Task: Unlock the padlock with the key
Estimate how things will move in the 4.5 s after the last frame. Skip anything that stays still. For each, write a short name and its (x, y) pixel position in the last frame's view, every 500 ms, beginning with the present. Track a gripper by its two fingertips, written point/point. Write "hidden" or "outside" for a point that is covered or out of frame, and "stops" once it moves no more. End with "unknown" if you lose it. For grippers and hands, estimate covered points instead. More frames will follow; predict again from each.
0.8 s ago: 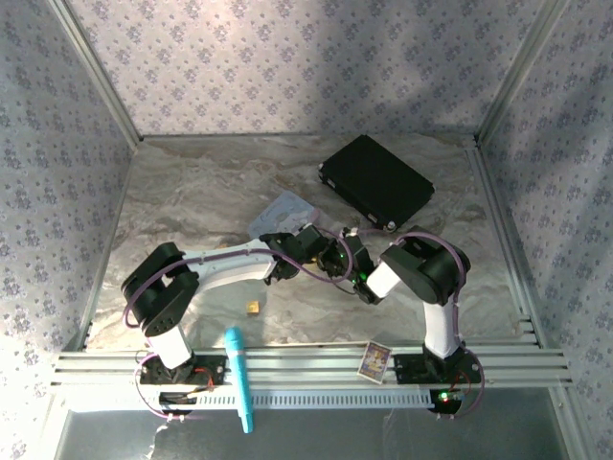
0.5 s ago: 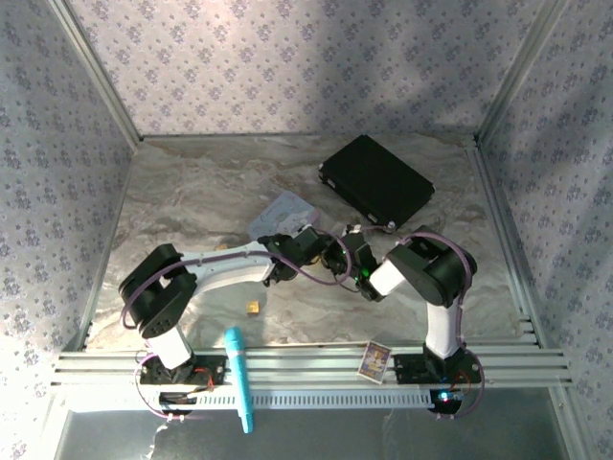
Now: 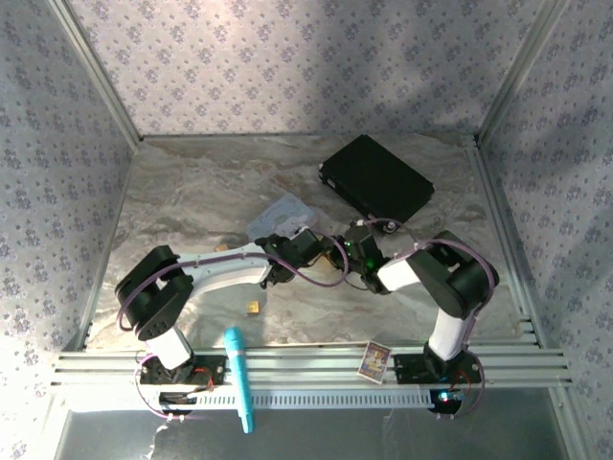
brass padlock with key: (327, 259) (331, 261) (330, 274) (331, 276) stops
robot's left gripper: (271, 245)/(282, 259) (264, 243)/(279, 261) (262, 240)/(279, 259) (261, 240)/(278, 259) (257, 237)/(278, 258) (251, 236)/(273, 258) (236, 219)/(269, 234) (176, 216)/(214, 212) (150, 242)/(183, 231) (166, 223)/(199, 217)
robot's right gripper: (320, 244)/(324, 248) (327, 259)/(332, 261) (320, 279)/(325, 281) (335, 281)/(340, 284) (332, 284)/(342, 285) (340, 285)/(354, 287) (355, 240)/(387, 242) (417, 223)/(450, 233) (426, 229)/(459, 238) (413, 220)/(446, 224)

